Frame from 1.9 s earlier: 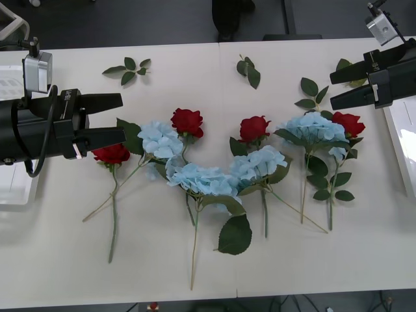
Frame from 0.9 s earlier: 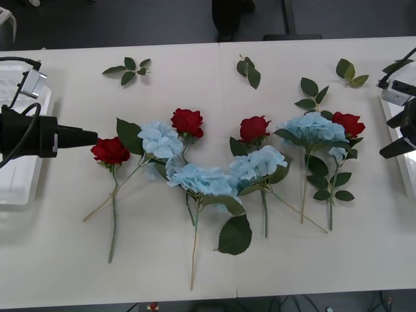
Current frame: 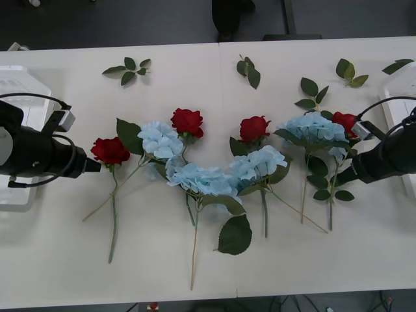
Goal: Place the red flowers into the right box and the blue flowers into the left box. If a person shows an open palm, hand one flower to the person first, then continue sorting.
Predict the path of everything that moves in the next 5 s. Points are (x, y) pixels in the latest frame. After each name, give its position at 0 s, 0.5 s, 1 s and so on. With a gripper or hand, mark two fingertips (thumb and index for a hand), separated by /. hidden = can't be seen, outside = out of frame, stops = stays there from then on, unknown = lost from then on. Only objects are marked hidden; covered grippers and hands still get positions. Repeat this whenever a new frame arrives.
red rose: (112, 175) (112, 175) (112, 175) (112, 175) (112, 176) (107, 177) (96, 148) (84, 118) (96, 43) (178, 31) (226, 29)
red rose: (343, 147) (343, 147) (343, 148) (340, 148) (337, 146) (340, 133) (358, 140) (377, 147) (369, 156) (373, 158) (376, 158)
blue hydrangea: (313, 142) (313, 142) (312, 142) (309, 142) (306, 141) (309, 135) (325, 140) (341, 144) stops
green leaf sprig: (328, 181) (328, 181) (328, 181) (330, 182) (331, 183) (330, 179) (332, 175) (333, 170) (322, 168) stops
robot's left gripper: (98, 167)/(66, 164) (110, 175)/(79, 168) (120, 181)/(89, 171) (127, 183)/(97, 173) (119, 180)/(103, 175) (110, 177)/(110, 177) (103, 164)/(102, 164) (84, 128)/(84, 127) (99, 58)/(99, 58) (182, 31)/(182, 31) (228, 21)/(228, 21)
robot's right gripper: (341, 179)/(367, 172) (319, 170)/(346, 163) (319, 171)/(347, 163) (319, 169)/(341, 163) (330, 163)/(331, 163) (338, 150)/(338, 150) (396, 114)/(397, 113) (374, 162)/(374, 162) (362, 175)/(372, 172) (355, 180)/(382, 166) (359, 187)/(386, 174)

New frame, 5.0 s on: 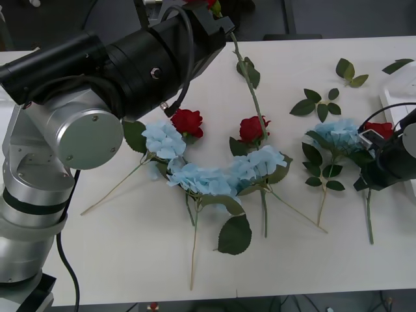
robot's left gripper: (228, 21)/(228, 21) (230, 17)/(230, 17) (229, 16)/(229, 16) (229, 15)/(229, 16) (229, 15)/(229, 15) (229, 14)/(228, 16) outside/(219, 33) outside/(218, 35) outside/(217, 35) (199, 18)/(177, 51) (158, 114)/(128, 108)
robot's right gripper: (359, 187)/(386, 174) (361, 175)/(381, 163) (349, 143)/(349, 133) (295, 130)/(294, 119) (259, 119)/(260, 117) (256, 114)/(256, 114) (258, 116)/(258, 116) (353, 104)/(353, 104) outside outside outside

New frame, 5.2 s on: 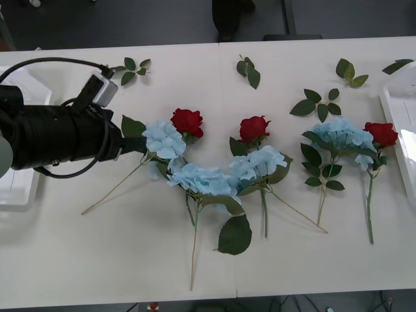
red rose: (377, 158) (377, 158) (377, 158) (377, 158) (377, 158) (377, 158) (375, 158) (374, 158) (373, 157) (368, 156) (350, 152)
blue hydrangea: (150, 151) (150, 151) (150, 151) (149, 150) (150, 143) (75, 106) hidden hidden hidden (2, 133) (3, 135)
blue hydrangea: (338, 146) (338, 146) (338, 146) (338, 146) (338, 146) (338, 146) (338, 146) (338, 146) (337, 146) (335, 146) (309, 149)
green leaf sprig: (320, 167) (320, 167) (320, 167) (320, 167) (320, 167) (320, 167) (320, 167) (320, 167) (320, 167) (320, 168) (296, 174)
robot's left gripper: (140, 142)/(113, 117) (137, 179)/(117, 154) (142, 177)/(123, 154) (135, 173)/(132, 169) (136, 168)/(136, 168) (81, 132)/(81, 132) outside outside outside outside (44, 113)/(7, 114)
robot's right gripper: outside outside (401, 151)/outside (395, 167)/outside (368, 184)/(401, 176) (354, 185)/(386, 179) (351, 186)/(376, 181) (359, 185)/(369, 183) (350, 186)/(378, 181) (341, 184)/(363, 180) (352, 182)/(353, 182)

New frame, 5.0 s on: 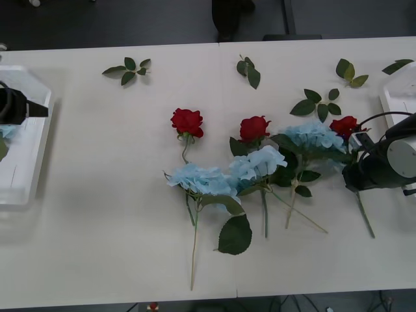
red rose: (187, 144) (187, 144) (187, 144) (187, 144) (187, 144) (187, 144) (186, 144) (184, 143) (186, 135) (195, 88) (198, 47)
red rose: (350, 152) (363, 135) hidden hidden hidden hidden hidden (411, 114) stops
blue hydrangea: (208, 203) (208, 203) (208, 203) (208, 203) (208, 203) (208, 203) (207, 204) (206, 204) (208, 202) (217, 207) (220, 221)
robot's left gripper: (44, 113)/(7, 114) (126, 132)/(93, 137) (173, 143)/(139, 139) (193, 148)/(161, 142) (197, 155)/(167, 148) (192, 153)/(169, 147) (192, 155)/(172, 149) (185, 150)/(181, 149) (185, 146)/(185, 146) (197, 84)/(197, 84) (193, 21)/(192, 21)
robot's right gripper: (352, 182)/(353, 182) (366, 163)/(366, 163) (397, 120)/(398, 120) outside outside outside outside (376, 131)/(411, 131) (326, 138)/(361, 148) (318, 156)/(353, 167) (298, 156)/(323, 159)

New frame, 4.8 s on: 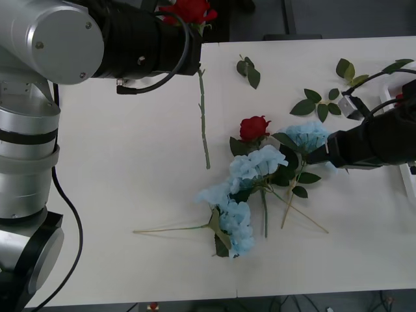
red rose: (196, 51) (200, 40) stops
blue hydrangea: (310, 150) (310, 150) (310, 150) (310, 150) (310, 150) (310, 150) (311, 150) (312, 150) (307, 143) (307, 113) (316, 48)
green leaf sprig: (295, 174) (295, 174) (295, 174) (295, 174) (295, 174) (295, 174) (295, 174) (297, 179) (294, 178) (291, 153) (292, 90)
human hand: outside (199, 65)/(216, 89) (198, 68)/(215, 92) (195, 69)/(214, 92) (195, 68)/(213, 87) (198, 68)/(214, 80) (200, 68)/(215, 72) (203, 67)/(217, 73) (202, 66)/(215, 72) (202, 61)/(216, 67) (206, 46)/(223, 57)
robot's left gripper: (195, 53)/(195, 53) (188, 17)/(188, 17) stops
robot's right gripper: (309, 159)/(339, 161) (304, 145)/(318, 151) (310, 140)/(319, 146) (322, 176)/(352, 175) (299, 179)/(334, 186) (285, 174)/(318, 185) (280, 163)/(311, 175) (288, 163)/(311, 171) (301, 167)/(301, 167) (306, 137)/(306, 137) (317, 93)/(318, 94)

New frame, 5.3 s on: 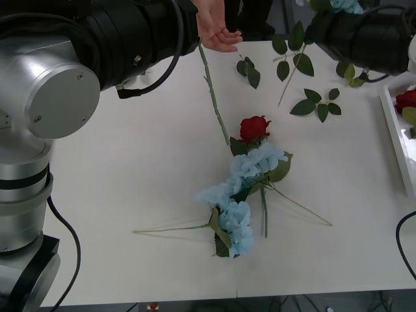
red rose: (200, 38) (200, 38) (200, 38) (200, 38) (200, 38) (200, 38) (200, 38) (195, 38) (202, 31) (214, 31) (217, 33)
robot's left gripper: (186, 17)/(186, 17) (186, 17)/(186, 17) (186, 17)/(186, 17) (186, 17)/(186, 17) (186, 17)/(186, 17) (186, 17)/(186, 17) (186, 17)/(186, 17) (186, 29)/(185, 29) (191, 15)/(190, 15) (204, 18)/(204, 18) (215, 18)/(215, 18)
robot's right gripper: (308, 28)/(309, 29) outside outside outside outside outside (268, 92)/(290, 77) (290, 158)/(304, 126) (281, 199)/(291, 166) (291, 199)/(301, 168) (282, 158)/(300, 135)

